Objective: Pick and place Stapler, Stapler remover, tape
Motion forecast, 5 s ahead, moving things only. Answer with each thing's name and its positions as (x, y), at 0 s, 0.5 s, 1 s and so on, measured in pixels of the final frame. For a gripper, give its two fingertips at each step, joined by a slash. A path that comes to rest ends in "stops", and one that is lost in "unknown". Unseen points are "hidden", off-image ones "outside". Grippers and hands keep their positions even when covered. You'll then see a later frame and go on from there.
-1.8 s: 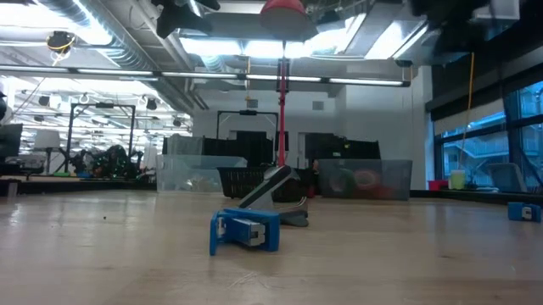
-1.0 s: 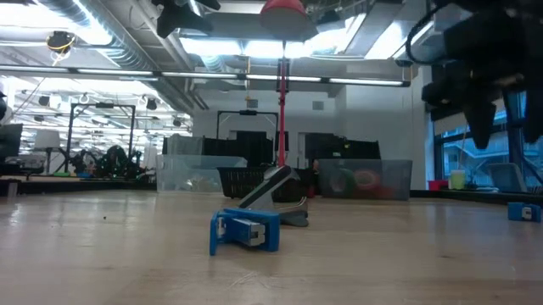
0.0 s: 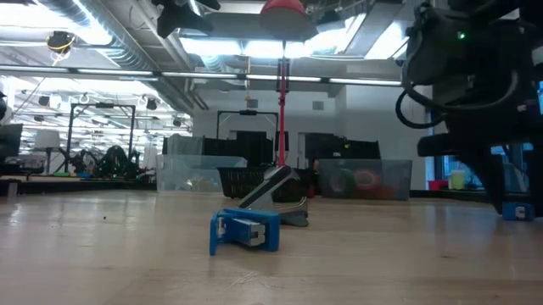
small blue stapler: (518, 212) (410, 119) (297, 87) (261, 157) (256, 181) (255, 187) (255, 191) (255, 191) (255, 191) (255, 191) hidden
robot's left gripper: (213, 30)/(219, 11) (214, 30)/(219, 11) (214, 30)/(219, 11) (217, 26)/(222, 7) (217, 26)/(222, 6) (217, 26)/(222, 7) (217, 26)/(222, 7) (199, 38)/(203, 16) (207, 65)/(208, 34) (270, 111)/(274, 70) (273, 189)/(282, 152)
robot's right gripper: outside/(509, 214) (453, 142)/(447, 143) (291, 78)/(292, 80) (250, 138)/(251, 139) (255, 181)/(257, 182) (250, 173)/(260, 181) (266, 94)/(275, 105) (349, 43)/(357, 59) (378, 49)/(388, 66) (389, 24)/(396, 44) (394, 19)/(399, 39)

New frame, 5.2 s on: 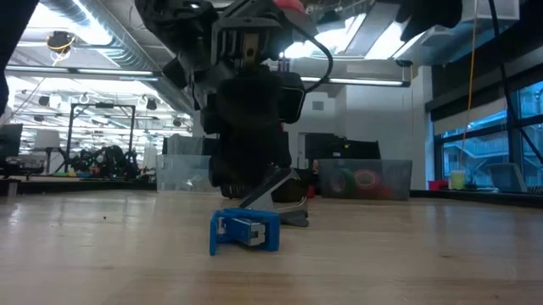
grey and black stapler remover: (273, 198) (246, 153) (219, 152) (191, 161) (178, 179) (180, 183) stops
robot's left gripper: (271, 193)/(280, 162) (270, 152)/(271, 148) (218, 99)/(219, 98) (191, 142)/(192, 142) (182, 170)/(183, 170) (187, 158)/(194, 154) (193, 62)/(199, 43) (94, 15)/outside outside outside outside
robot's right gripper: (399, 24)/(403, 42) (409, 34)/(411, 48) (402, 37)/(405, 49) (395, 44)/(402, 55) (391, 51)/(400, 60) (391, 51)/(400, 61) (397, 53)/(405, 63) (396, 52)/(402, 62) (398, 52)/(403, 61) stops

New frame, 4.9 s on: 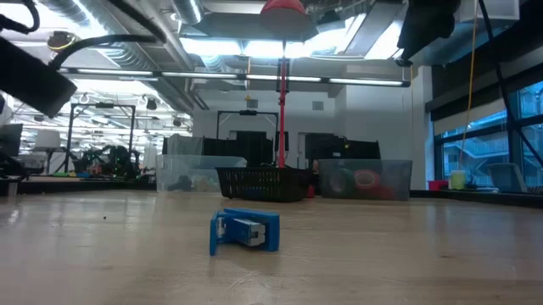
purple tape roll: hidden (138, 67) (280, 4) hidden hidden hidden (391, 33) (391, 111) (389, 161) (383, 171) (379, 177)
robot's left gripper: outside (114, 93)/(115, 91) (304, 18)/(305, 15) outside outside (357, 3)/outside (271, 58)/(281, 37) (241, 22)/(250, 1) (240, 21)/outside (240, 22)/(249, 1) (239, 24)/(248, 4)
robot's right gripper: (400, 49)/(404, 60) (393, 29)/(396, 46) outside outside outside outside (402, 28)/(403, 30) (380, 111)/(381, 113) (379, 169)/(380, 170) (375, 178)/(378, 180) (366, 153)/(375, 159)

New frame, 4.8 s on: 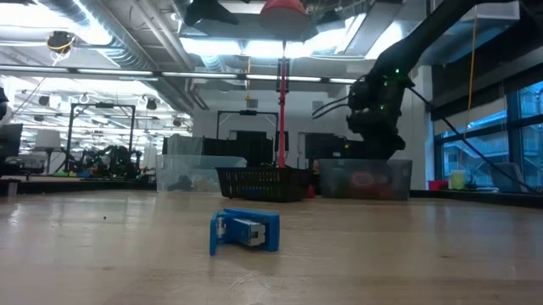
pink staple remover: hidden hidden hidden hidden hidden hidden (397, 3) (379, 4) (351, 5) (324, 5) (318, 7)
robot's left gripper: (239, 24)/(248, 4) (240, 22)/(250, 3) (239, 25)/(250, 7) (242, 30)/(253, 12) (242, 30)/(253, 12) (242, 29)/(253, 11) (248, 29)/(258, 8) outside (324, 12)/outside (327, 15)/outside outside
robot's right gripper: (367, 167)/(375, 172) (373, 107)/(382, 119) (469, 37)/(477, 67) outside outside outside (477, 39)/(477, 40) outside (365, 2)/(365, 2) (338, 12)/(338, 12) (334, 14)/(334, 14)

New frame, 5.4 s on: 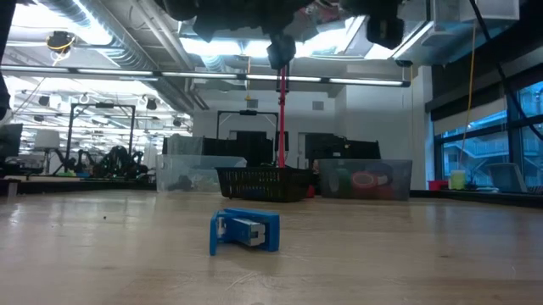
pink staple remover: (324, 10) (238, 75) (205, 124) (203, 159) (202, 182) (202, 185) (202, 185) (202, 185) (202, 185) (202, 185) hidden
robot's left gripper: outside (252, 77)/(252, 77) (195, 137)/(195, 137) (213, 169)/(213, 169) (216, 167)/(218, 166) (198, 91)/(205, 82) (167, 37)/(177, 12) (168, 44)/outside (242, 127)/(198, 124) (251, 156)/(191, 159) (268, 195)/(208, 205)
robot's right gripper: (341, 10)/(341, 16) (410, 47)/(413, 59) (396, 55)/(399, 64) (395, 57)/(398, 66) (394, 58)/(398, 67) (399, 61)/(402, 69) (373, 31)/(373, 45) (398, 40)/(395, 55) (406, 41)/(402, 55) (412, 44)/(409, 59) (411, 44)/(409, 58)

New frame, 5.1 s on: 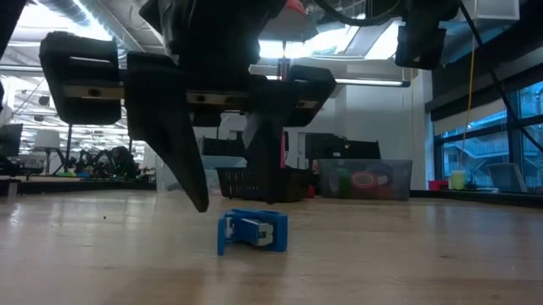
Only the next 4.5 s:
blue stapler with metal magazine: (252, 230) (265, 231) (275, 142) (263, 163) (260, 187) stops
robot's left gripper: (263, 194)/(200, 200) (283, 220)/(232, 227) (266, 127)/(260, 126) (257, 160)/(256, 160) (252, 171)/(250, 170) (263, 21)/(271, 0) outside stops
robot's right gripper: (411, 44)/(409, 58) (411, 44)/(408, 58) (411, 44)/(409, 58) (402, 44)/(402, 59) (400, 48)/(400, 62) outside outside (496, 31)/(495, 31) outside (437, 10)/(437, 10)

